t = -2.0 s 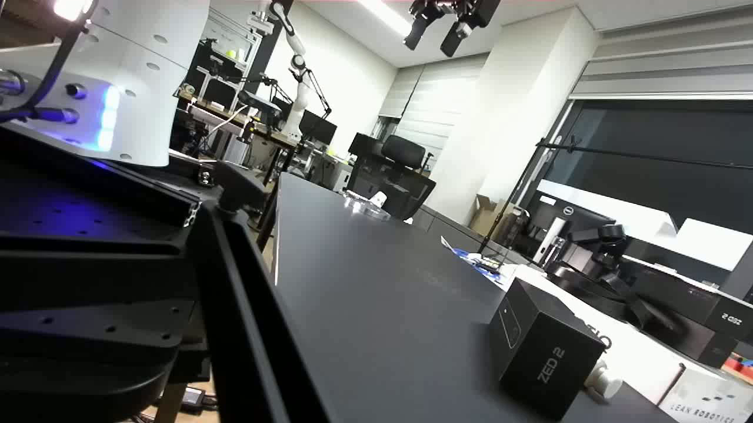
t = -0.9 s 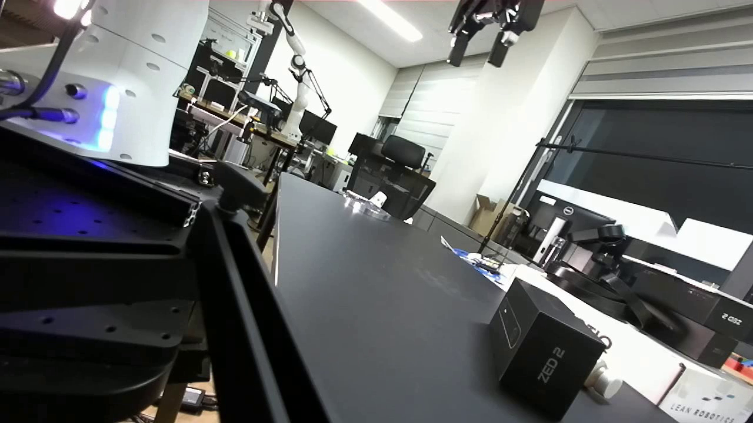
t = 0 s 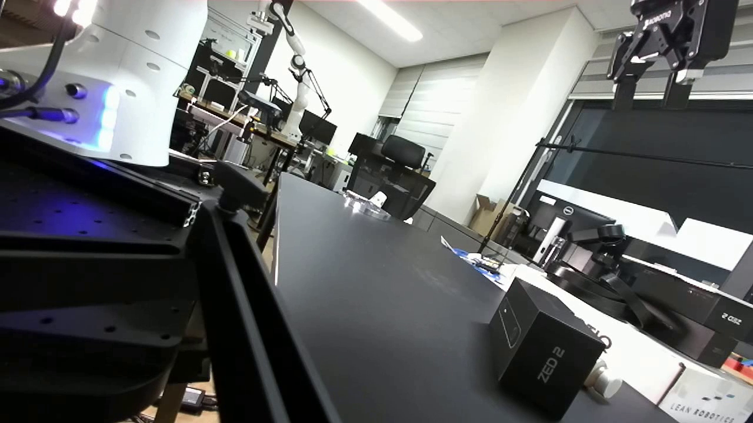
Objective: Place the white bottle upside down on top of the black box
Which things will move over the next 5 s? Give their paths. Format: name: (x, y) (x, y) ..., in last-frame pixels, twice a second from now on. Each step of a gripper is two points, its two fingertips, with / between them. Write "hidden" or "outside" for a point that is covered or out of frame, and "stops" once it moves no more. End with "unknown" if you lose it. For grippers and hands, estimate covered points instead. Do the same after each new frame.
gripper: (673, 107)/(623, 111) (676, 108)/(625, 113) (714, 159)/(672, 160) (745, 228)/(727, 222) (713, 274)/(723, 267) (719, 273)/(729, 266) (712, 277)/(722, 269) (623, 306)/(640, 297) (579, 327)/(600, 321) (587, 330)/(607, 332) (584, 338)/(606, 338)

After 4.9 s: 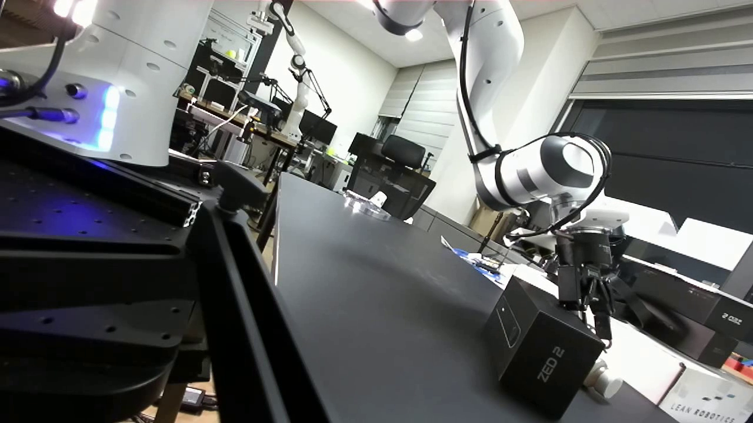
white bottle: (580, 367) (580, 367) (580, 367) (580, 367) (580, 367) (580, 367) (580, 366) (577, 356) (572, 309) (550, 261) (518, 233)
gripper: (582, 336)/(603, 337) (591, 341)/(613, 339) (590, 340)/(612, 339) (583, 334)/(601, 336) (592, 335)/(611, 337) (595, 356)/(615, 356) (578, 366)/(596, 366) (576, 363)/(586, 361) (576, 318)/(584, 314) (558, 262)/(565, 258) (514, 237)/(522, 240)

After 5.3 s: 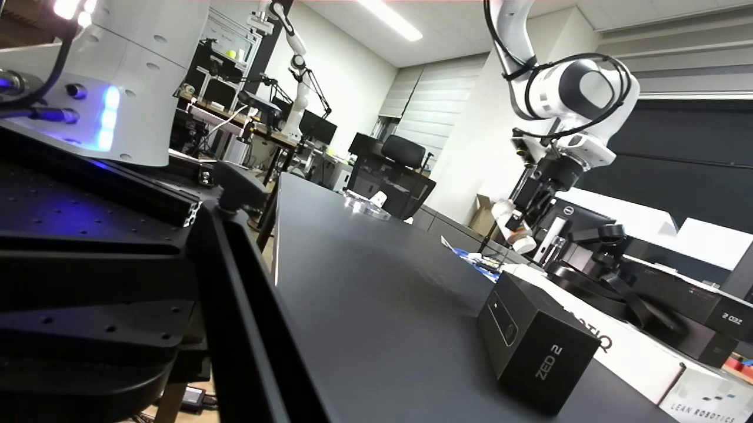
white bottle: (512, 226) (510, 225) (508, 204) (512, 212) (516, 215) (528, 215) (553, 209) (573, 204) (576, 208) (566, 221) (549, 245)
gripper: (510, 231)/(517, 237) (508, 234)/(512, 239) (502, 212)/(503, 215) (507, 224)/(507, 227) (508, 223)/(509, 226) (520, 225)/(521, 226) (540, 223)/(543, 222) (562, 217)/(568, 216) (564, 221)/(570, 220) (550, 235)/(557, 233) (532, 260)/(541, 256)

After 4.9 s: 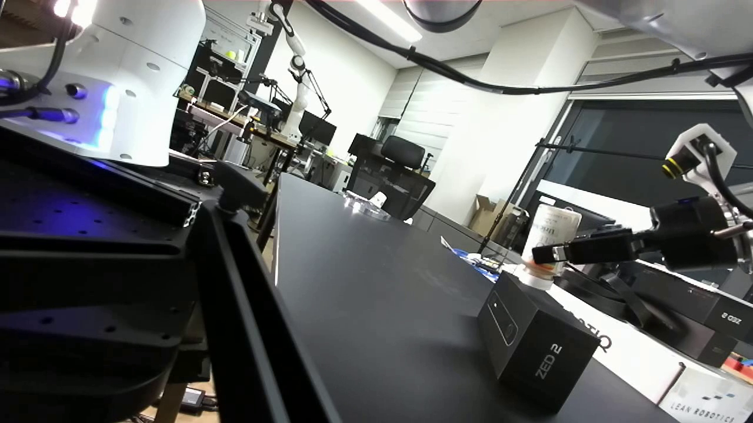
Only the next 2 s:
gripper: (533, 259)/(542, 255) (532, 264)/(541, 260) (533, 267)/(543, 262) (540, 262)/(556, 254) (551, 235)/(564, 227)

